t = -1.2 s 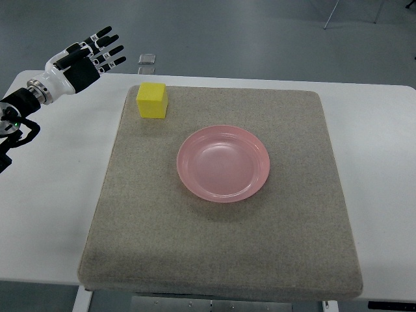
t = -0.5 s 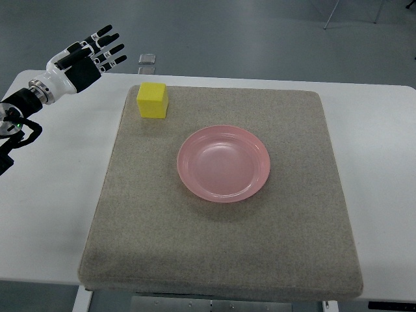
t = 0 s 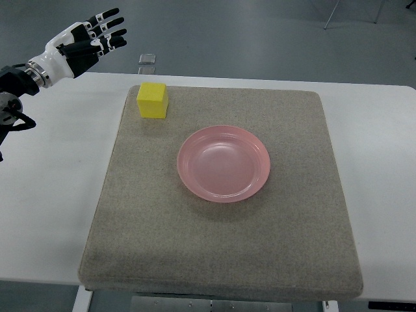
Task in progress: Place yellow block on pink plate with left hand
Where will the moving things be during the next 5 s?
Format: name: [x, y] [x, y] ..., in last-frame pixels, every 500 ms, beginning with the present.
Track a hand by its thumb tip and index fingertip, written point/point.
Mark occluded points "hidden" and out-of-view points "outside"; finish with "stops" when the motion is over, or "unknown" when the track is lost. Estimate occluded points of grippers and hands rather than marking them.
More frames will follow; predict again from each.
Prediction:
yellow block: [152, 101] [152, 101] [152, 101] [152, 101] [152, 101] [151, 88] [183, 84] [204, 122] [224, 157] [229, 157] [229, 157]
left robot hand: [125, 43]/[118, 10] [136, 61]/[134, 21] [146, 105]/[161, 58] [156, 119]/[175, 79] [151, 113]/[163, 84] [151, 99]/[161, 71] [179, 97]/[195, 65] [197, 133]/[219, 106] [214, 166]/[243, 142] [209, 141]/[239, 107] [193, 82]/[194, 40]

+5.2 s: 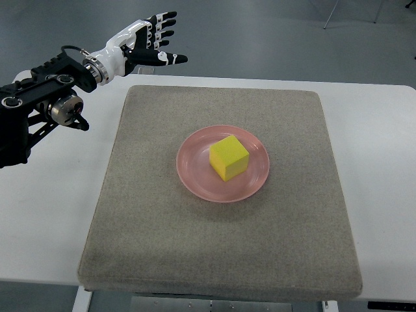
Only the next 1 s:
left robot hand: [187, 59]/[176, 14] [137, 62]/[147, 31] [108, 63]/[129, 41]

